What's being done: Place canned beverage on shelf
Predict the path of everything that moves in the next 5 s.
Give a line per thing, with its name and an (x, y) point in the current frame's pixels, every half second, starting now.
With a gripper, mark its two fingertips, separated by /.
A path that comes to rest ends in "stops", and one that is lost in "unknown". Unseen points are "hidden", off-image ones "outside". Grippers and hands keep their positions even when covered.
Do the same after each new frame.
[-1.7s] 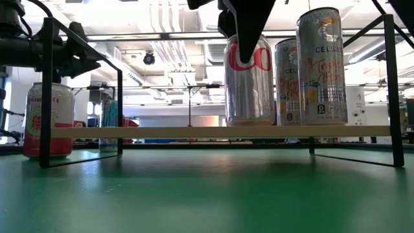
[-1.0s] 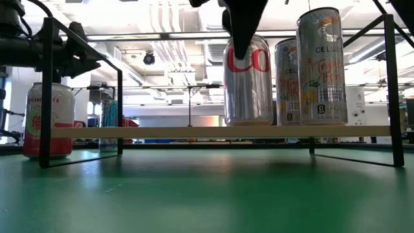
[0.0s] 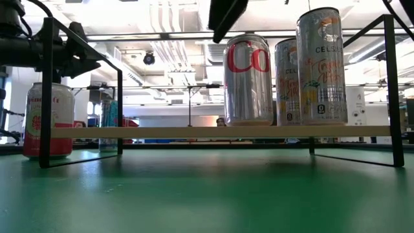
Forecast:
silver Diet Coke can: (248, 80) (248, 80) (250, 80) (254, 80) stops
robot's right gripper: (211, 36)/(215, 50) (214, 43)/(218, 55) (219, 54)/(221, 61) (228, 62)/(229, 68) (214, 37)/(215, 47) outside outside outside outside outside outside

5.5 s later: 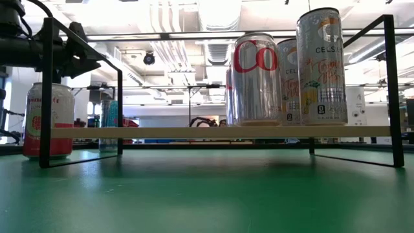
blue Red Bull can: hidden hidden hidden hidden hidden (230, 50) (198, 76) (178, 88) (182, 68) (189, 47) (184, 55)
robot's right gripper: outside outside outside outside outside/(279, 4) outside/(219, 11) (171, 16)/(184, 45) (155, 35)/(172, 59) (167, 14)/(183, 40) (174, 4)/(187, 27) (167, 21)/(182, 38)

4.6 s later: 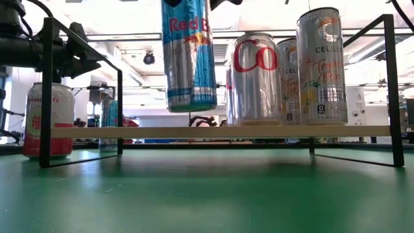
blue Red Bull can: (188, 48) (183, 57) (182, 63) (184, 68) (186, 72) stops
robot's right gripper: (173, 8)/(186, 29) (167, 27)/(182, 43) (170, 41)/(186, 54) (173, 50)/(188, 61) (169, 48)/(185, 60) (167, 47)/(185, 60) (165, 42)/(185, 57) (174, 9)/(191, 29) (173, 23)/(181, 35) (173, 42)/(169, 53) (150, 56)/(149, 61)

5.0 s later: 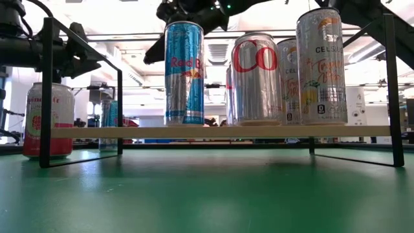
robot's right gripper: (150, 55)/(149, 60) (174, 49)/(173, 65) (210, 38)/(209, 56) (257, 38)/(255, 56) (285, 42)/(286, 57) (306, 42)/(306, 54) (312, 51)/(316, 63) (309, 65)/(315, 74) stops

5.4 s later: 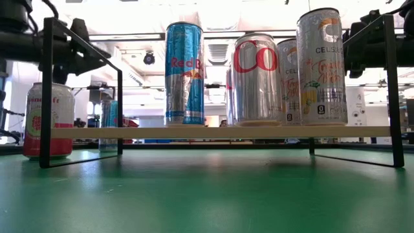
blue Red Bull can: (109, 126) (109, 126) (109, 126) (109, 126) (109, 126) (109, 126) (108, 126) (111, 124) (120, 115) (135, 104) (149, 96)
robot's left gripper: (105, 64)/(109, 57) (106, 67)/(114, 63) (101, 84)/(112, 83) (107, 95)/(120, 95) (94, 98)/(121, 99) (94, 108)/(125, 109) (95, 117)/(119, 117) (101, 117)/(119, 116) (111, 110)/(124, 108) (125, 93)/(136, 90) (149, 90)/(159, 87)

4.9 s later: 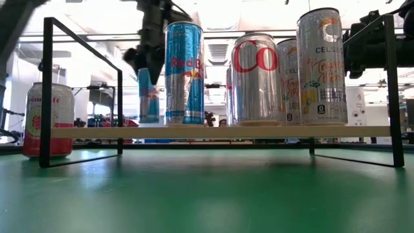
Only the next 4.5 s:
blue Red Bull can: (149, 96) hidden hidden hidden hidden (204, 82) hidden hidden hidden (193, 90)
robot's left gripper: (141, 89)/(151, 86) (166, 79)/(176, 73) (167, 68)/(179, 59) (168, 56)/(186, 47) (188, 66)/(207, 57) (184, 72)/(204, 64) (179, 74)/(200, 66) (178, 75)/(199, 67) (176, 77)/(200, 68) (179, 77)/(203, 68)

